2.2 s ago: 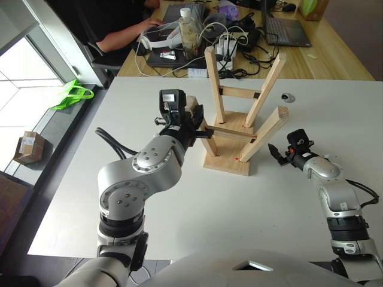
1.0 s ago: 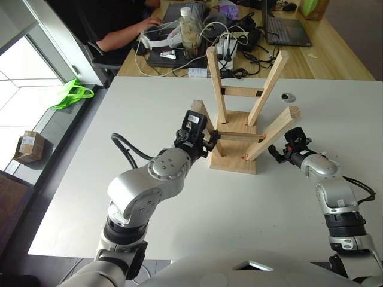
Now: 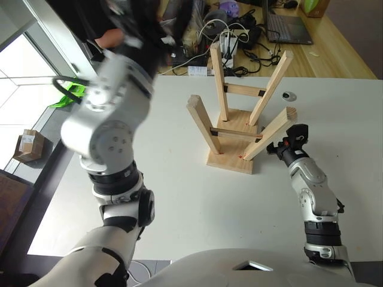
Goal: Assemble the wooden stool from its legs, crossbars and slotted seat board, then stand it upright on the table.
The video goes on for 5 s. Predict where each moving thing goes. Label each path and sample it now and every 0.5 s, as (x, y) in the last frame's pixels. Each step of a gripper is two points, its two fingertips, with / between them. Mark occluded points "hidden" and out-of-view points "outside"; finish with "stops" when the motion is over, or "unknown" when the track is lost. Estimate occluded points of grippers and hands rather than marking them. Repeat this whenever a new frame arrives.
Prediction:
wooden stool: (240, 117) (244, 116) (247, 117) (249, 120) (251, 123) (249, 124) (247, 124) (243, 127) (239, 129) (235, 132) (235, 132)
left gripper: (147, 0)/(187, 0) outside (195, 108)/(212, 115) (171, 86)/(195, 92) (146, 64)/(177, 69) (130, 92)/(160, 93) (115, 134)/(143, 129) (131, 140)/(156, 139) (155, 138)/(176, 141) (171, 134)/(190, 140) (155, 121)/(177, 125)
right gripper: (262, 127)/(284, 123) (323, 69)/(354, 72) (234, 109)/(246, 89) (236, 119)/(249, 104) (238, 129)/(253, 118) (254, 138)/(269, 129) (273, 145)/(289, 138) (278, 138)/(296, 132) (279, 127)/(299, 122) (284, 111)/(305, 109) (305, 79)/(320, 77)

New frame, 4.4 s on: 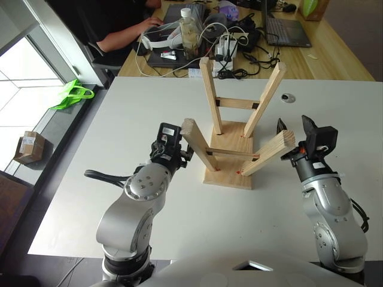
wooden stool: (235, 132) (235, 132) (236, 132) (235, 132) (239, 121) (242, 114) (244, 110) (248, 99) (255, 96) (264, 100) (269, 103)
left gripper: (174, 136)/(193, 143) (158, 123)/(180, 128) (142, 110)/(167, 112) (109, 110)/(138, 104) (112, 124)/(137, 117) (123, 124)/(146, 119) (127, 123)/(151, 119) (129, 121)/(153, 118) (128, 122)/(152, 119) (128, 124)/(152, 121) (128, 126)/(152, 123)
right gripper: (279, 118)/(302, 115) (301, 86)/(317, 84) (322, 54)/(333, 53) (288, 123)/(288, 116) (261, 163)/(262, 150) (245, 156)/(256, 145) (238, 150)/(249, 143) (242, 130)/(253, 129) (250, 124)/(260, 123) (260, 126)/(271, 125) (266, 125)/(276, 124)

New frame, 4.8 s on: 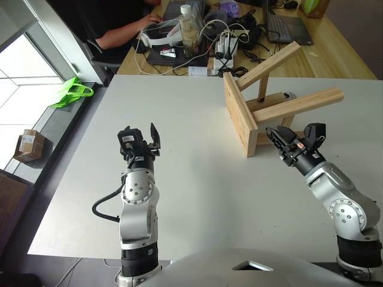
wooden stool: (269, 103) (269, 102) (269, 102) (269, 100) (267, 93) (250, 90) (245, 91) stops
left gripper: (128, 126)/(151, 123) (129, 126)/(152, 123) (129, 126)/(153, 123) (130, 127)/(153, 122) (131, 126)/(154, 122) (130, 125)/(153, 121) (128, 133)/(151, 129) (148, 142)/(170, 141) (150, 139)/(171, 138) (150, 135)/(172, 134) (151, 131)/(173, 130)
right gripper: (266, 128)/(278, 126) (266, 120)/(274, 121) (266, 111)/(271, 117) (266, 102)/(269, 112) (270, 90)/(270, 103) (263, 101)/(276, 100) (275, 131)/(295, 127) (288, 145)/(309, 146) (284, 143)/(305, 145) stops

